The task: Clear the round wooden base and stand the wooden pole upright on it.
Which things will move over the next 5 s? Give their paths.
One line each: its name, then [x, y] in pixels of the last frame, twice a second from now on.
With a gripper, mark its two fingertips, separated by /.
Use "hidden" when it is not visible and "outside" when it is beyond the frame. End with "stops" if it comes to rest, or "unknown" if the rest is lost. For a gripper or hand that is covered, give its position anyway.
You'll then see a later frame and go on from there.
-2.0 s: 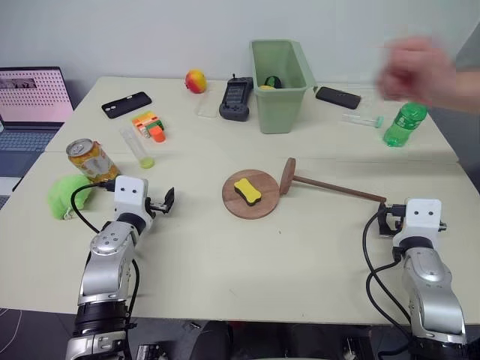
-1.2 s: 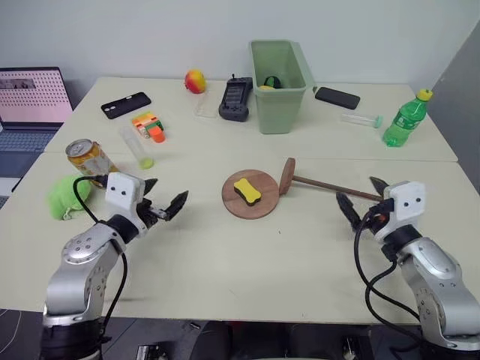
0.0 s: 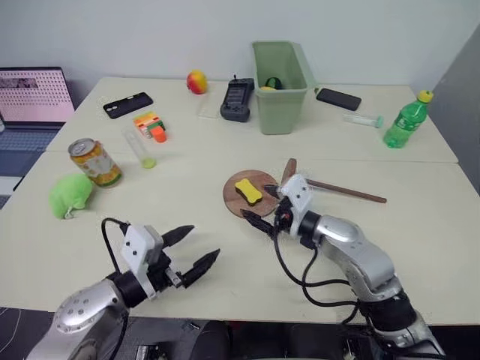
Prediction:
yellow and black sponge: [247, 191] [247, 191] [247, 191] [244, 189] [279, 132] [444, 165] hidden hidden hidden hidden hidden
wooden pole with disc top: [322, 184] [322, 184] [322, 184] [322, 184] [322, 184] [322, 184] [322, 184] [322, 184] [322, 184] [322, 184] [311, 154]
left gripper: [194, 227]/[221, 250] [194, 231]/[223, 254] [196, 229]/[225, 252] [198, 227]/[227, 250] [215, 211]/[242, 241] [270, 176]/[285, 220] [260, 181]/[275, 223] [250, 186]/[265, 227] [245, 193]/[262, 235] [245, 192]/[264, 233] [238, 190]/[259, 227]
right gripper: [240, 209]/[263, 187] [236, 206]/[260, 187] [240, 204]/[259, 190] [242, 200]/[256, 190] [275, 148]/[293, 137] [434, 168]/[451, 164] [390, 176]/[405, 164] [345, 185]/[359, 164] [316, 193]/[325, 166] [321, 199]/[325, 179] [304, 168]/[310, 159]

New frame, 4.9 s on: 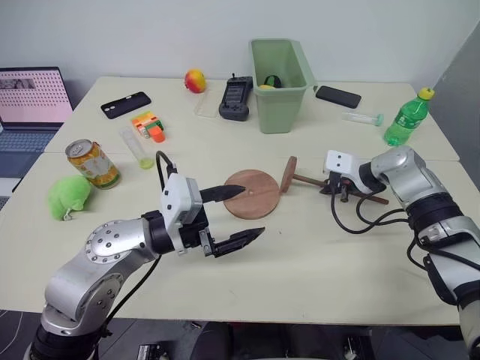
yellow and black sponge: hidden [419, 197] [421, 199] [423, 200] [422, 200] [421, 201] [419, 202] [417, 203] [416, 205] stops
wooden pole with disc top: [324, 184] [267, 69] [254, 93] [243, 109] [241, 111] [239, 115] [238, 120] [236, 122] [239, 126] [241, 130] [241, 134]
left gripper: [245, 188]/[265, 228] [211, 198]/[239, 226] [191, 204]/[225, 228] [179, 207]/[217, 229] [179, 207]/[217, 229] [179, 206]/[217, 229] [180, 203]/[219, 225] [181, 199]/[221, 222] [182, 200]/[220, 224] stops
right gripper: [319, 191]/[324, 182] [257, 102]/[264, 96] [243, 120]/[251, 116] [234, 132]/[242, 129] [232, 134]/[241, 131] [229, 138]/[239, 134] [230, 143]/[238, 140] [229, 146]/[235, 142] [230, 150]/[237, 146] [232, 153]/[238, 149] [232, 157]/[238, 153]

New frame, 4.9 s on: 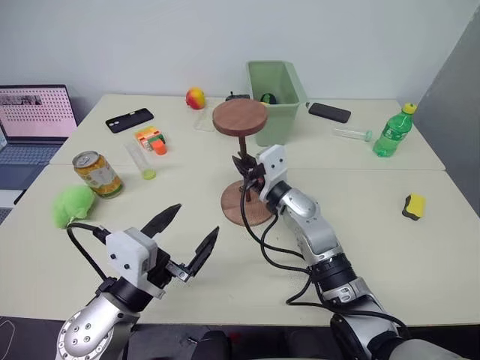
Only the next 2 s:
left gripper: [181, 204]/[219, 227] [181, 202]/[218, 222] [180, 200]/[217, 218] [183, 199]/[220, 215] [184, 198]/[221, 215]
right gripper: [232, 156]/[239, 152] [231, 160]/[238, 155] [231, 164]/[237, 158] [229, 161]/[235, 156] [231, 190]/[243, 178]

